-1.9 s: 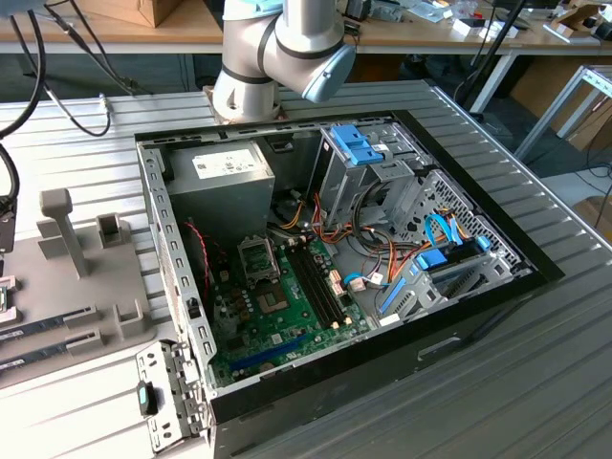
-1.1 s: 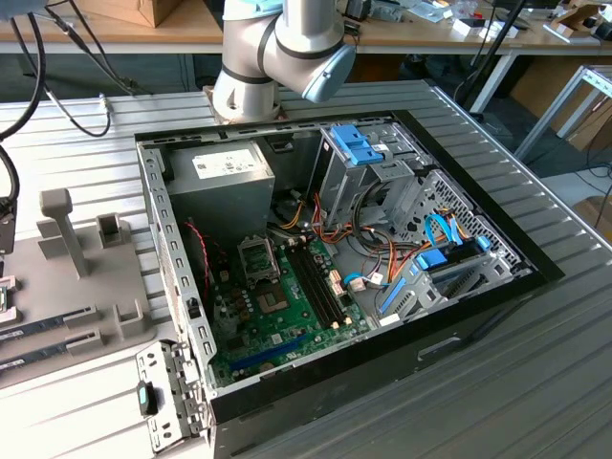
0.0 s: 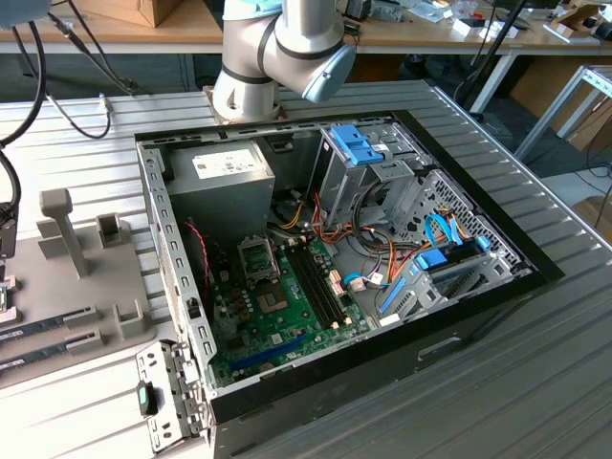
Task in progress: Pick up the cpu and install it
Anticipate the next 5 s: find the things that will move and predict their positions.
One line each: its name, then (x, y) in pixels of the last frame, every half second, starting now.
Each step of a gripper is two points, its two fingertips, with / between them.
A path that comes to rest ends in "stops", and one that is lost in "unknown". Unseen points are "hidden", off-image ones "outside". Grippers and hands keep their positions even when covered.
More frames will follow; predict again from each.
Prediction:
gripper: outside (0, 276)/outside (1, 276)/outside (1, 277)/outside (2, 278)/outside (2, 278)/outside (3, 279)/outside (3, 281)/outside (5, 285)/outside stops

